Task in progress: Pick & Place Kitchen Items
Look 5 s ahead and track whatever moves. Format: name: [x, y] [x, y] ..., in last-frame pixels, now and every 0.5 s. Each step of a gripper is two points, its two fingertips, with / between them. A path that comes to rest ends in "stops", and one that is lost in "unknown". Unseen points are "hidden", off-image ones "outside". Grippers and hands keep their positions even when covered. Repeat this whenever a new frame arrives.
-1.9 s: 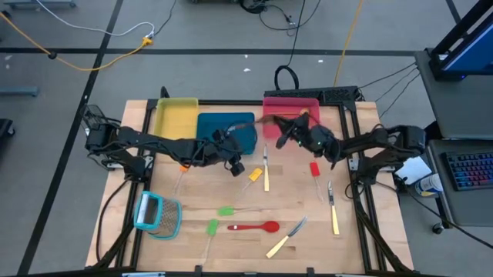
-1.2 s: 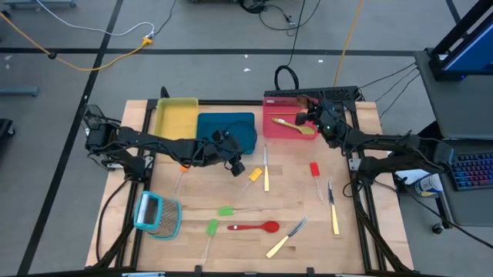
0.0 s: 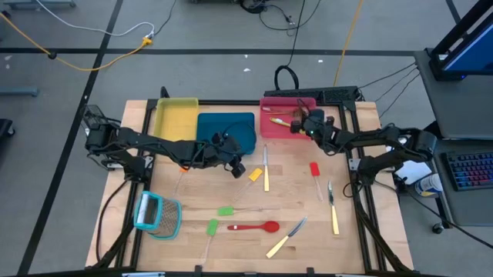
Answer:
robot's left gripper: [242, 147]/[245, 152] [240, 149]/[243, 154] [235, 163]/[238, 169] [229, 170]/[232, 175] [229, 170]/[232, 176] [203, 165]/[208, 170] [191, 165]/[195, 170] [182, 165]/[188, 168] stops
robot's right gripper: [302, 114]/[304, 114] [299, 113]/[304, 112] [283, 118]/[288, 115] [272, 131]/[275, 125] [270, 134]/[273, 129] stops

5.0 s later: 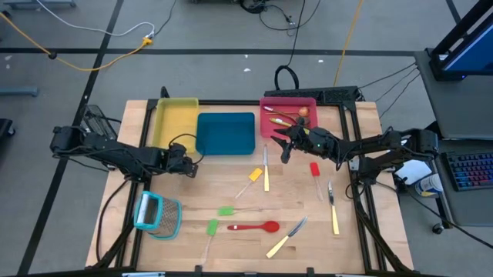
orange silicone brush: [180, 178] [188, 175] [195, 165] [191, 139] hidden hidden hidden hidden hidden [173, 135] [171, 133]
robot's left gripper: [186, 163]/[188, 164] [196, 165]/[197, 165] [206, 156]/[207, 157] [189, 125]/[190, 126] [181, 122]/[183, 122] [174, 125]/[176, 125] [172, 122]/[176, 122] [173, 123]/[177, 123] [167, 135]/[170, 135] [165, 143]/[169, 143] [170, 131]/[173, 131]

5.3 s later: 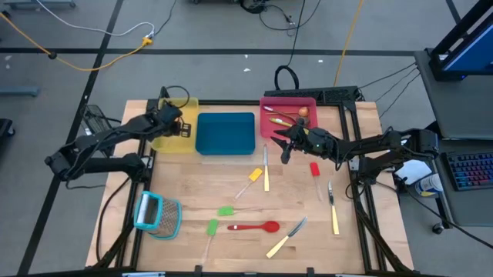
red silicone brush: [317, 180] [317, 180] [317, 180] [317, 180] [317, 180] [317, 180] [317, 180] [316, 180] [312, 180] [307, 181] [303, 181]
robot's left gripper: [175, 127]/[179, 127] [205, 127]/[207, 128] [221, 157]/[223, 160] [224, 168]/[225, 172] [225, 166]/[226, 170] [225, 166]/[226, 169] [226, 165]/[227, 169] [226, 165]/[227, 169] [226, 165]/[227, 169] [230, 163]/[230, 167] [231, 157]/[232, 161]
robot's right gripper: [270, 136]/[273, 131] [270, 140]/[273, 134] [268, 147]/[271, 140] [271, 150]/[274, 143] [296, 157]/[300, 152] [312, 162]/[318, 159] [311, 165]/[316, 163] [310, 166]/[312, 165] [309, 170]/[309, 170] [305, 168]/[305, 168] [295, 163]/[295, 163]

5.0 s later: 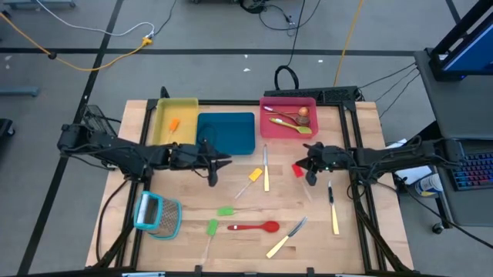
red silicone brush: [303, 181] [290, 177] [281, 174] [279, 173] [276, 169] [270, 168] [265, 167] [254, 166] [237, 157] [212, 136] [187, 116]
robot's left gripper: [231, 157]/[232, 161] [244, 157]/[245, 161] [262, 158]/[262, 162] [263, 152]/[264, 156] [266, 154]/[266, 157] [266, 153]/[266, 157] [266, 156]/[266, 156] [263, 156]/[263, 156] [231, 140]/[231, 140] [168, 111]/[168, 111] [181, 109]/[181, 109]
robot's right gripper: [295, 163]/[295, 163] [284, 159]/[284, 159] [276, 157]/[276, 157] [276, 156]/[276, 156] [276, 153]/[276, 153] [265, 154]/[265, 154] [264, 153]/[264, 153] [264, 155]/[265, 151] [264, 157]/[265, 149] [264, 155]/[265, 147] [264, 151]/[266, 143]

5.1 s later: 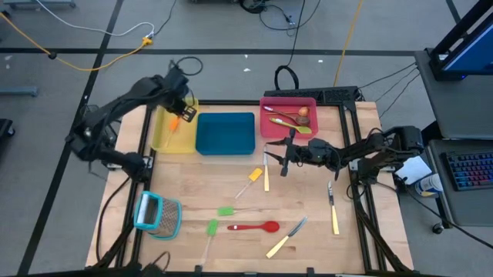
red silicone brush: [182, 112] [179, 122] [177, 129] stops
robot's left gripper: [182, 110]/[182, 111] [182, 120]/[182, 120] [177, 116]/[180, 117] [178, 107]/[181, 108] [196, 113]/[198, 115] [215, 143]/[216, 146] [219, 165]/[220, 169] [225, 179]/[226, 182] [225, 175]/[226, 178] [226, 174]/[226, 177] [231, 181]/[231, 187]

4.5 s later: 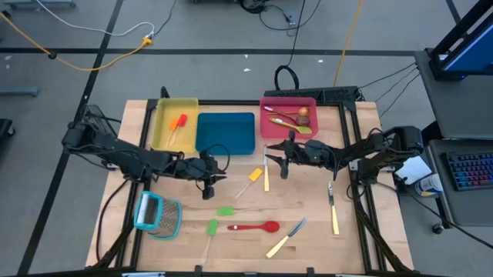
green silicone brush: [237, 210] [237, 210] [237, 210] [237, 210] [236, 207] [234, 199] [232, 191] [208, 166] [189, 144] [185, 133] [185, 125]
robot's left gripper: [226, 174]/[226, 177] [231, 181]/[231, 187] [227, 199]/[226, 208] [225, 206]/[224, 215] [224, 206]/[224, 214] [222, 208]/[222, 209] [227, 196]/[227, 197] [205, 158]/[205, 158] [171, 138]/[172, 139] stops

